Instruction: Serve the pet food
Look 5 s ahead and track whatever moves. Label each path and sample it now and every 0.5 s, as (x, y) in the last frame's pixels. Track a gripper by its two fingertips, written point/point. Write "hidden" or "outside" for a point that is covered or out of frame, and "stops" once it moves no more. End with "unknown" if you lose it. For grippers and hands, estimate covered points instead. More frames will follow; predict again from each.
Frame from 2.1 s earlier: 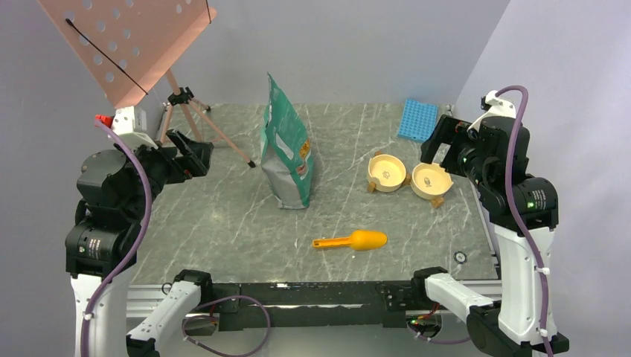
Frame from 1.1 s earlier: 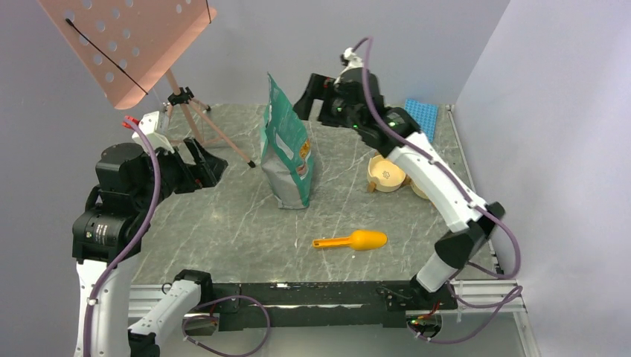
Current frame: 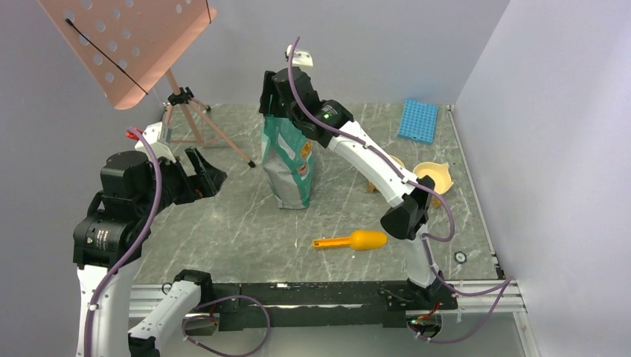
green pet food bag: (287, 153) (290, 154) (291, 158) (274, 177) (271, 185) stops
robot's left gripper: (195, 179)/(225, 173) (220, 163)/(242, 153) (248, 139)/(259, 121) (249, 159)/(254, 137) (250, 157)/(255, 137) (251, 154)/(256, 137) (249, 156)/(255, 142) (261, 171)/(266, 162) (265, 169)/(273, 154) (266, 166)/(271, 154) (270, 165)/(272, 160)
robot's right gripper: (262, 100)/(284, 102) (281, 106)/(282, 106) (287, 114)/(288, 114) (259, 151)/(259, 151) (263, 151)/(270, 149) (276, 147)/(286, 139) (273, 150)/(277, 146) (273, 154)/(273, 154) (275, 155)/(275, 155) stops

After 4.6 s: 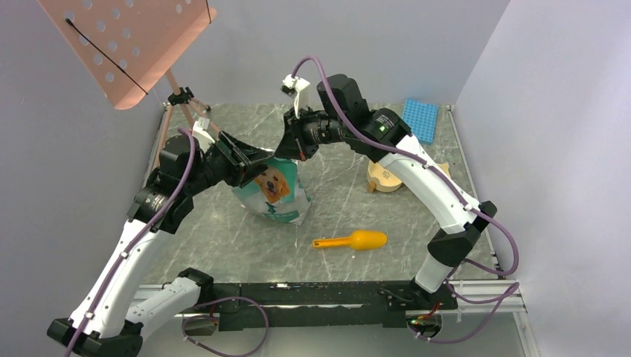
green pet food bag: (270, 185) (270, 185) (270, 185) (270, 185) (269, 186) (266, 187) (263, 187) (263, 187) (263, 186) (240, 189) (227, 196)
robot's left gripper: (266, 166)/(272, 154) (270, 166)/(272, 162) (268, 170)/(274, 158) (266, 157)/(267, 155) (262, 163)/(262, 163) (245, 174)/(252, 162) (223, 177)/(223, 177) (227, 176)/(227, 176) (234, 177)/(241, 164) (233, 171)/(233, 171) (191, 171)/(191, 171)
robot's right gripper: (275, 154)/(275, 154) (278, 152)/(278, 152) (275, 155)/(275, 155) (274, 154)/(275, 154) (266, 156)/(268, 153) (257, 166)/(257, 166) (260, 162)/(260, 162) (244, 161)/(249, 154) (243, 158)/(243, 158) (243, 152)/(243, 152) (231, 153)/(231, 153)

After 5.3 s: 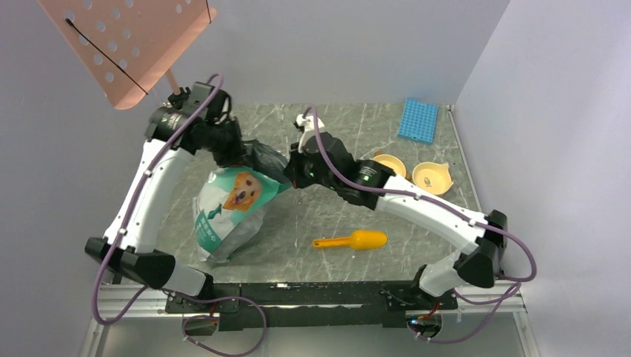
green pet food bag: (238, 201) (242, 200) (239, 200) (239, 201) (242, 201) (247, 201) (252, 204) (254, 208) (253, 210) stops
orange plastic scoop: (355, 241) (355, 241) (355, 241) (355, 241) (355, 241) (355, 241) (355, 241) (355, 241) (346, 235) (330, 225) (319, 218)
robot's left gripper: (252, 164)/(252, 164) (257, 170)/(257, 170) (244, 171)/(252, 170) (234, 170)/(248, 168) (231, 166)/(231, 166) (244, 165)/(244, 165) (256, 170)/(256, 170) (262, 178)/(262, 178) (259, 181)/(259, 181) (252, 185)/(252, 185) (249, 185)/(249, 185)
robot's right gripper: (284, 171)/(284, 171) (278, 169)/(290, 164) (265, 170)/(265, 170) (261, 171)/(261, 171) (273, 167)/(273, 167) (295, 160)/(327, 156) (339, 198)/(366, 210) (334, 228)/(344, 237) (335, 236)/(341, 243) (314, 227)/(315, 227) (306, 227)/(306, 227)

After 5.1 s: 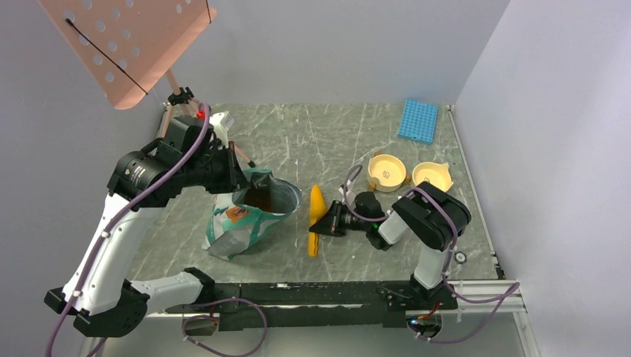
green pet food bag: (248, 212) (248, 212) (248, 212) (247, 213) (244, 215) (246, 213) (249, 211) (252, 209) (267, 215) (277, 216) (282, 216)
orange plastic scoop: (317, 217) (322, 219) (323, 220) (324, 220) (342, 224) (353, 210) (332, 198) (308, 188) (314, 195) (325, 193) (331, 189)
robot's left gripper: (249, 185)/(249, 185) (244, 184)/(244, 184) (245, 186)/(245, 186) (244, 187)/(244, 187) (236, 192)/(236, 192) (246, 187)/(246, 187) (274, 181)/(274, 181) (265, 169)/(265, 169) (296, 177)/(296, 177) (317, 184)/(317, 184) (318, 184)/(318, 184)
robot's right gripper: (309, 230)/(310, 230) (320, 230)/(334, 235) (312, 231)/(340, 232) (310, 235)/(336, 236) (333, 235)/(339, 235) (351, 224)/(358, 225) (344, 192)/(350, 189) (322, 204)/(328, 200) (332, 211)/(339, 210) (333, 211)/(339, 212) (335, 193)/(341, 194)

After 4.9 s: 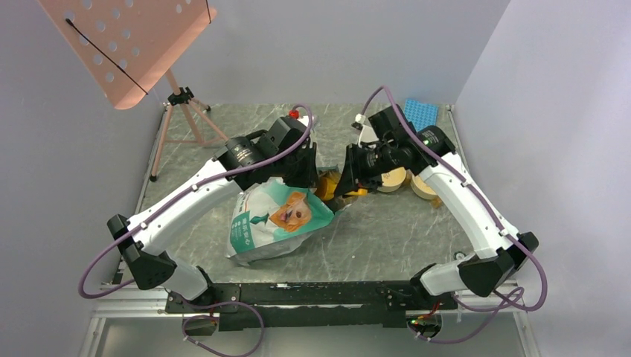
green pet food bag: (281, 216) (284, 217) (268, 221) (263, 222) (257, 223) (253, 223) (253, 222) stops
orange plastic scoop: (331, 187) (328, 194) hidden (305, 202) (312, 198) (315, 198) (315, 193) (315, 189) (329, 182) (360, 161) (386, 162)
robot's left gripper: (319, 184)/(319, 184) (323, 184)/(323, 184) (313, 187)/(313, 187) (296, 186)/(296, 186) (279, 183)/(279, 183) (272, 180)/(272, 180) (269, 178)/(269, 178) (266, 176)/(266, 176) (258, 172)/(258, 172) (251, 173)/(251, 173) (257, 182)/(257, 182)
robot's right gripper: (336, 193)/(342, 195) (337, 206)/(343, 206) (306, 217)/(310, 216) (310, 213)/(311, 213) (327, 207)/(327, 208) (337, 208)/(336, 209) (337, 200)/(336, 202) (338, 201)/(338, 203) (345, 196)/(345, 198) (363, 169)/(363, 172) (395, 172)/(396, 176)

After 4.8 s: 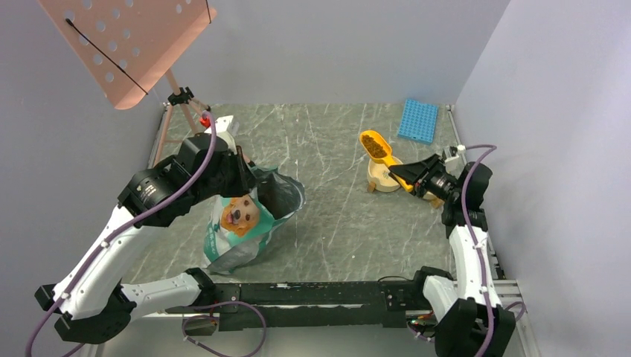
green pet food bag: (249, 219) (249, 220) (250, 220) (251, 219) (252, 219) (255, 218) (256, 219) (257, 220) (257, 222) (236, 226) (242, 228)
orange plastic scoop: (382, 157) (394, 173) (400, 181) (405, 178) (406, 159) (343, 167) (315, 189) (296, 197) (285, 202) hidden hidden
robot's left gripper: (257, 181)/(257, 181) (257, 183)/(257, 183) (256, 183)/(256, 183) (259, 182)/(259, 182) (262, 182)/(262, 182) (275, 182)/(275, 182) (271, 180)/(271, 180) (274, 182)/(274, 182) (286, 186)/(286, 186) (267, 188)/(267, 188) (267, 187)/(267, 187)
robot's right gripper: (390, 167)/(390, 171) (398, 184)/(399, 188) (404, 185)/(406, 190) (399, 180)/(403, 184) (409, 169)/(415, 172) (351, 172)/(354, 173) (324, 204)/(329, 204) (296, 199)/(303, 199) (305, 216)/(312, 215) (254, 219)/(257, 219) (264, 214)/(265, 216)

